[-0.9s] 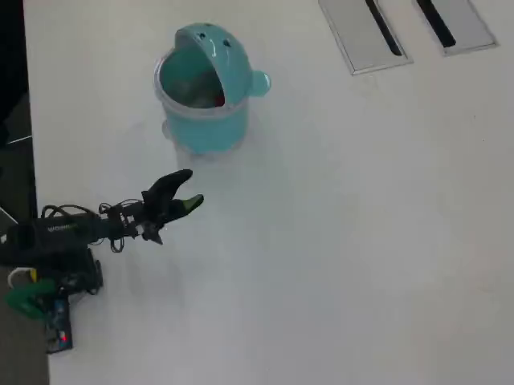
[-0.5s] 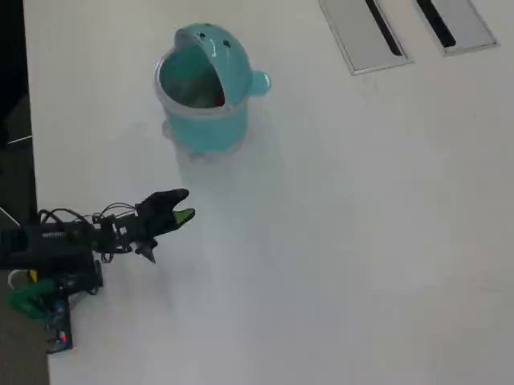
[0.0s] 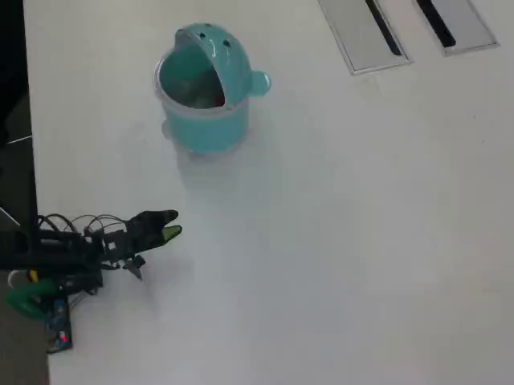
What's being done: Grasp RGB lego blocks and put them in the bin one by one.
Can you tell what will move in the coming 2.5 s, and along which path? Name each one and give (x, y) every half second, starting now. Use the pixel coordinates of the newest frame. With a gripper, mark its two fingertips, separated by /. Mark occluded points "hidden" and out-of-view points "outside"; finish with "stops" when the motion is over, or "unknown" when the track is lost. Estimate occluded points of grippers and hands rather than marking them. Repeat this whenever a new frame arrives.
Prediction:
gripper: (181, 214)/(181, 223) (176, 220)/(177, 228) (177, 226)/(177, 234) (177, 236)/(172, 245) stops

